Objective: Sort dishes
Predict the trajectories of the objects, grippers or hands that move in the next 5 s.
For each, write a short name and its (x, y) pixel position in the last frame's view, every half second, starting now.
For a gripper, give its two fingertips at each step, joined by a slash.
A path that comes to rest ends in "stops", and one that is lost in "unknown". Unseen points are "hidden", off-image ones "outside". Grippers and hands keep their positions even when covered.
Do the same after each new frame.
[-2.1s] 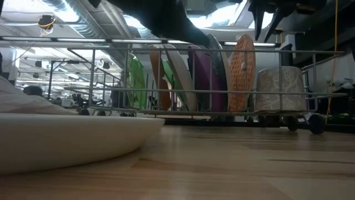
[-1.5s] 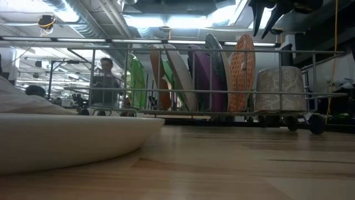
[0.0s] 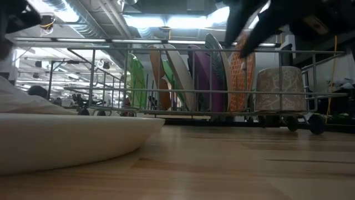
white plate: (39, 139) (39, 139) (39, 139) (39, 139) (54, 139) (67, 110) (67, 55) (71, 24) (93, 3) hidden hidden
robot's right gripper: (226, 43)/(237, 51) (234, 56)/(246, 65) (209, 39)/(221, 49) (210, 39)/(222, 49) (208, 39)/(221, 49) (209, 32)/(220, 42) outside outside outside outside outside

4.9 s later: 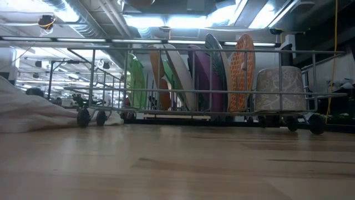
white plate: hidden (125, 0) (131, 18) (138, 41) (144, 61) (142, 70) (141, 79) stops
robot's left gripper: outside outside outside (132, 20)/(132, 20) (143, 39)/(143, 39) (142, 45)/(142, 45) (141, 58)/(141, 58) (136, 61)/(139, 57) (128, 46)/(132, 39) (108, 14)/(110, 7) (106, 29)/(105, 21)
robot's right gripper: outside outside outside outside outside outside outside outside outside outside (287, 25)/(289, 31)

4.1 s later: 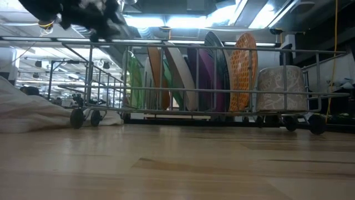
light green plate: (133, 81) (133, 81) (133, 81) (133, 81) (133, 81) (133, 81) (133, 81) (134, 81) (138, 82) (142, 83) (142, 83)
dark blue patterned plate: (217, 73) (217, 73) (217, 73) (217, 73) (217, 73) (217, 73) (217, 73) (218, 73) (223, 74) (228, 75) (228, 75)
robot's left gripper: (125, 36)/(129, 30) (105, 20)/(107, 14) (105, 33)/(103, 25) (99, 54)/(97, 47) (101, 58)/(99, 53) stops
robot's right gripper: outside outside (288, 28)/(290, 34) (293, 30)/(295, 35) (294, 56)/(296, 61) outside/(333, 6) outside outside (330, 0)/(321, 10) (320, 24)/(313, 32) (315, 25)/(309, 34)

